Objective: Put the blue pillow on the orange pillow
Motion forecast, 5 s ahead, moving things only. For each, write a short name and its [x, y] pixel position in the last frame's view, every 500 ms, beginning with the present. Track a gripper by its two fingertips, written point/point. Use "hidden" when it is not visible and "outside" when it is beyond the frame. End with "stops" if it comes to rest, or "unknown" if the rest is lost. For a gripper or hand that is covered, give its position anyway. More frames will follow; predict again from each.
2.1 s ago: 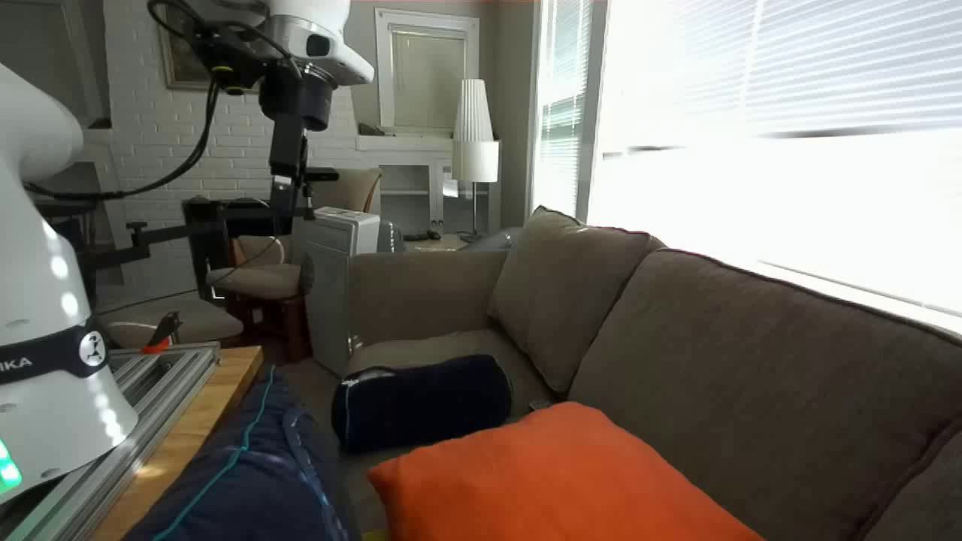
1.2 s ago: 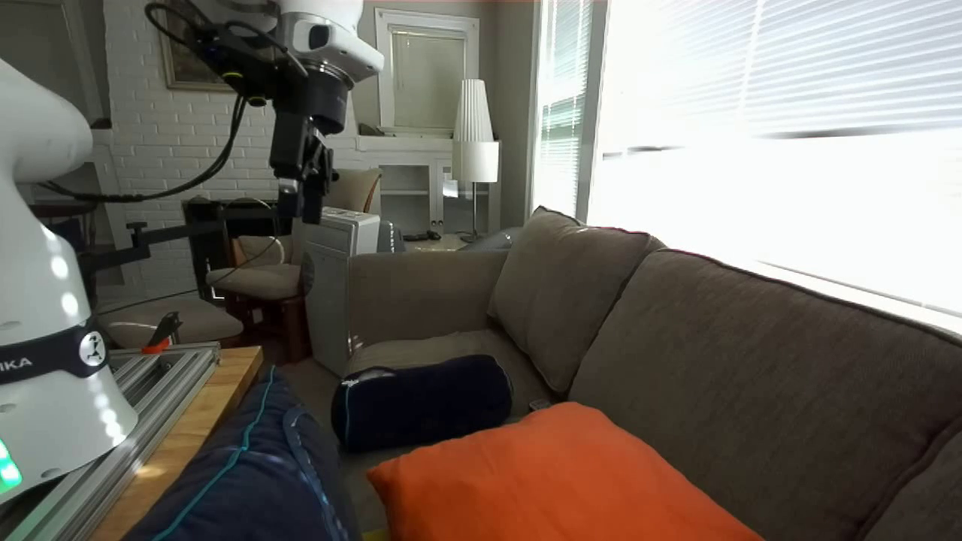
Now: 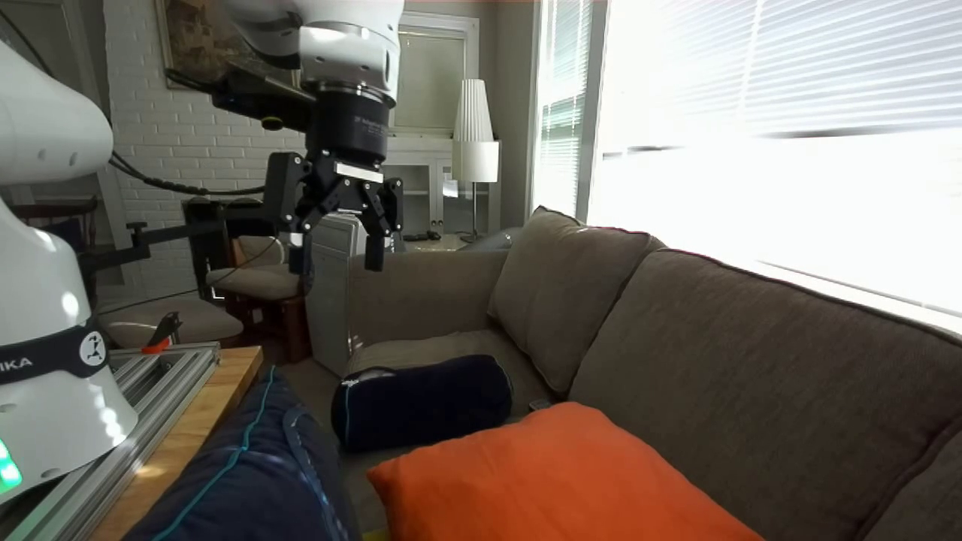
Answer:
navy square pillow with teal piping: [258, 514] [258, 514] [258, 514] [258, 514] [258, 514] [258, 514] [258, 514] [258, 517] [261, 520] [275, 519] [306, 501]
gripper: [304, 273]/[372, 270] [306, 295]/[392, 299] [260, 348]/[365, 361] [211, 405]/[313, 438] [191, 471]/[301, 506] [150, 497]/outside [107, 507]/outside [130, 535]/outside outside [211, 507]/[218, 510] [287, 409]/[294, 411]

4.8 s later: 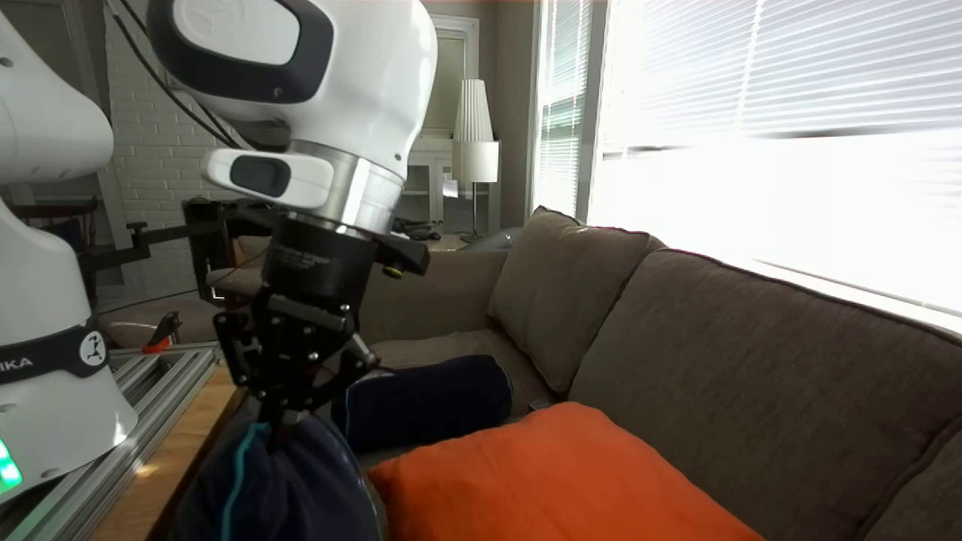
navy square pillow with teal piping: [289, 518] [331, 474] [374, 429] [423, 378] [476, 332] [518, 327] [556, 352] [589, 368] [613, 385] [634, 388] [650, 394]
gripper: [265, 449]/[271, 451] [310, 347]/[317, 348] [350, 234]/[357, 234] [407, 119]/[415, 119] [419, 30]/[427, 29] outside [552, 123]/[558, 122] [633, 165]/[638, 164] [659, 190]/[663, 188] [689, 198]/[693, 196] [724, 210]/[729, 209]

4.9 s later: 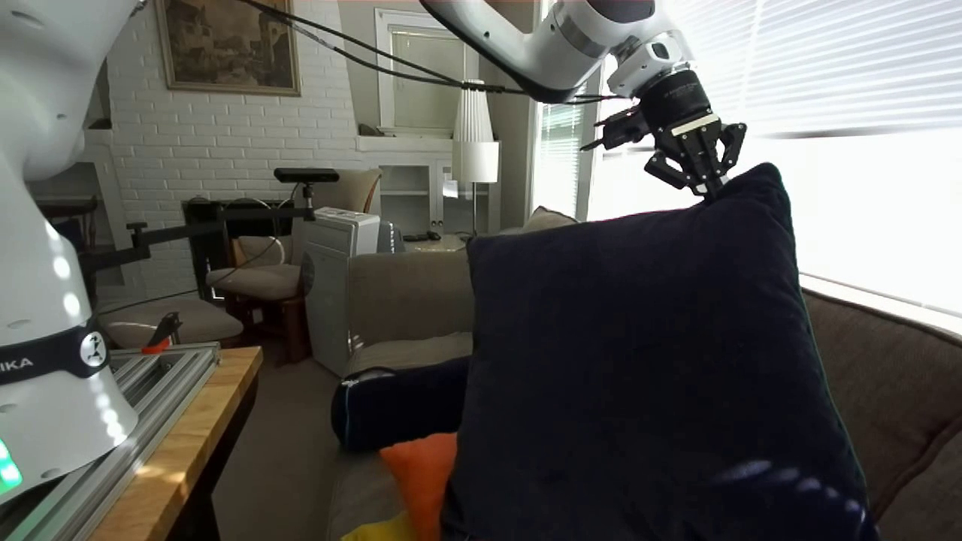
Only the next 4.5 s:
navy square pillow with teal piping: [652, 391] [636, 415] [622, 436] stops
gripper: [721, 207]/[725, 205] [729, 237]/[735, 235] [714, 249]/[741, 239] [699, 238]/[756, 216] [651, 179]/[711, 162] [596, 158]/[668, 154] [544, 162]/[617, 160] [460, 181]/[529, 183] [397, 191]/[461, 195] [395, 191]/[459, 194]

